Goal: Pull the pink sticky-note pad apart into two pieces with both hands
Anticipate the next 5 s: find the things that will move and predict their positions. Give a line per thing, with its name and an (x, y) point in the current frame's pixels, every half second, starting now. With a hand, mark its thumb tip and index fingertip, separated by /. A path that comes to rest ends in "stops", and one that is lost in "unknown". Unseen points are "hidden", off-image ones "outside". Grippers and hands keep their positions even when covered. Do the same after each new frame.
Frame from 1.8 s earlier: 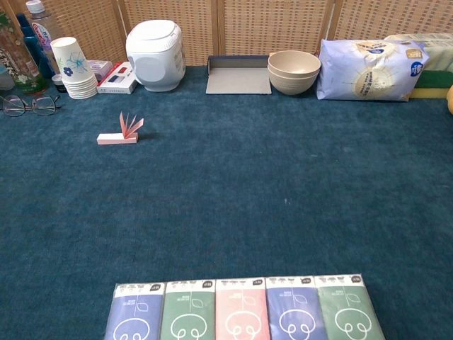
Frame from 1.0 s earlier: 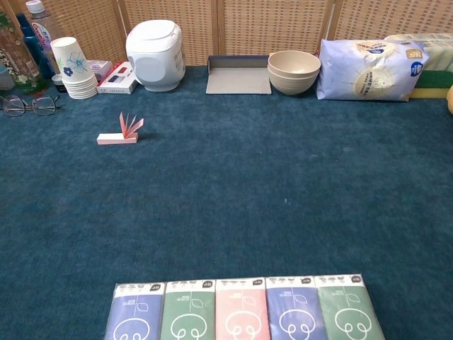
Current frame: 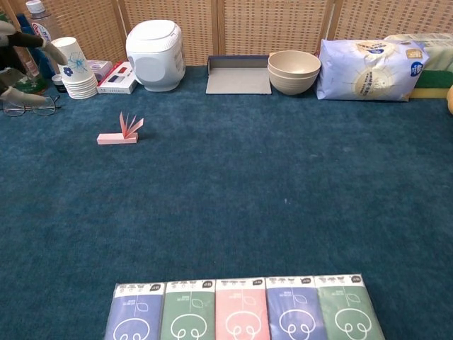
pink sticky-note pad: (118, 138) (118, 138) (118, 138) (118, 138) (118, 138) (117, 139) (116, 141) (118, 130) (123, 97) (156, 84) (186, 86)
pink sticky-note sheets: (130, 125) (130, 125) (130, 125) (130, 125) (130, 125) (130, 125) (128, 129) (136, 127) (140, 97) (175, 87) (210, 91)
left robot hand: (48, 102)/(65, 63) (85, 119)/(106, 96) (86, 129)/(104, 112) (90, 138)/(106, 125) (97, 143)/(110, 131) (99, 145)/(109, 134) (98, 148)/(106, 137) (100, 131)/(107, 122) (100, 96)/(111, 86) (131, 79)/(145, 71) (161, 79)/(176, 70)
right robot hand: outside outside outside outside outside outside outside outside outside (423, 104)/(411, 29) (371, 104)/(361, 34)

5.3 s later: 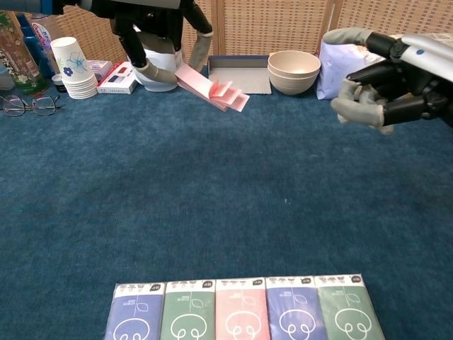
pink sticky-note pad: (202, 88) (211, 87) (209, 89) (210, 83) (215, 82) (218, 88) (219, 93) (222, 91) (222, 88) (220, 80) (219, 78)
pink sticky-note sheets: (229, 96) (237, 91) (235, 91) (238, 84) (245, 84) (247, 91) (247, 95) (252, 93) (251, 91) (252, 86) (249, 82)
left robot hand: (177, 80)/(193, 71) (185, 81)/(202, 72) (183, 82)/(198, 74) (184, 77)/(199, 68) (189, 76)/(204, 67) (193, 82)/(207, 73) (195, 87)/(209, 78) (197, 85)/(212, 76) (197, 81)/(212, 72) (195, 75)/(209, 65) (194, 72)/(208, 63)
right robot hand: (332, 103)/(324, 38) (302, 115)/(290, 59) (286, 120)/(273, 64) (275, 115)/(265, 63) (264, 106)/(256, 59) (257, 103)/(248, 67) (252, 103)/(244, 74) (246, 105)/(240, 75) (249, 107)/(239, 66) (264, 107)/(254, 62) (267, 108)/(256, 64)

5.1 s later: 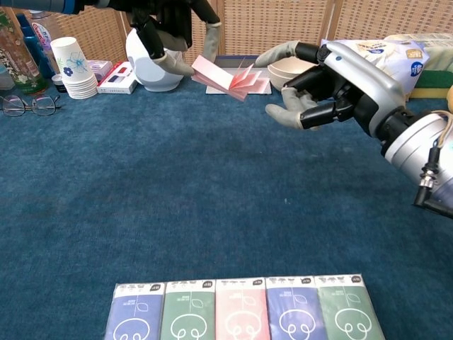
pink sticky-note pad: (219, 78) (217, 91) (218, 92) (220, 94) (220, 98) (220, 103) (220, 101) (220, 100) (220, 102) (217, 101) (212, 99)
pink sticky-note sheets: (248, 81) (247, 97) (247, 98) (247, 99) (245, 103) stops
left robot hand: (193, 72)/(208, 63) (193, 84)/(206, 75) (194, 86)/(208, 77) (196, 88)/(210, 79) (196, 92)/(209, 83) (196, 96)/(209, 87) (197, 93)/(211, 85) (197, 93)/(211, 85) (197, 95)/(210, 86) (194, 97)/(207, 86) (190, 98)/(203, 85)
right robot hand: (267, 108)/(256, 64) (265, 106)/(251, 62) (256, 110)/(244, 71) (250, 110)/(242, 80) (253, 110)/(245, 89) (250, 109)/(243, 90) (243, 106)/(240, 91) (242, 104)/(246, 95) (243, 103)/(250, 97) (243, 105)/(252, 99) (245, 106)/(254, 101)

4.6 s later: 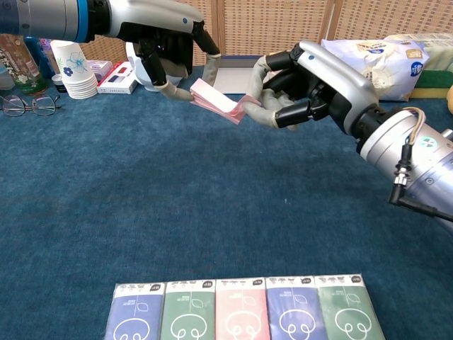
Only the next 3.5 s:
pink sticky-note pad: (216, 101) (211, 99) (196, 103) (182, 100) (186, 96) (180, 136) stops
pink sticky-note sheets: (245, 103) (244, 104) (248, 105) (267, 108) (251, 215) stops
left robot hand: (193, 98)/(207, 86) (189, 98)/(202, 85) (178, 94)/(190, 86) (164, 87)/(175, 81) (168, 84)/(178, 77) (157, 72)/(195, 36) (62, 71)/(98, 22) outside
right robot hand: (243, 106)/(252, 100) (245, 106)/(254, 101) (250, 105)/(260, 100) (272, 105)/(278, 100) (302, 107)/(291, 52) (335, 90)/(320, 38) (396, 91)/(376, 52) outside

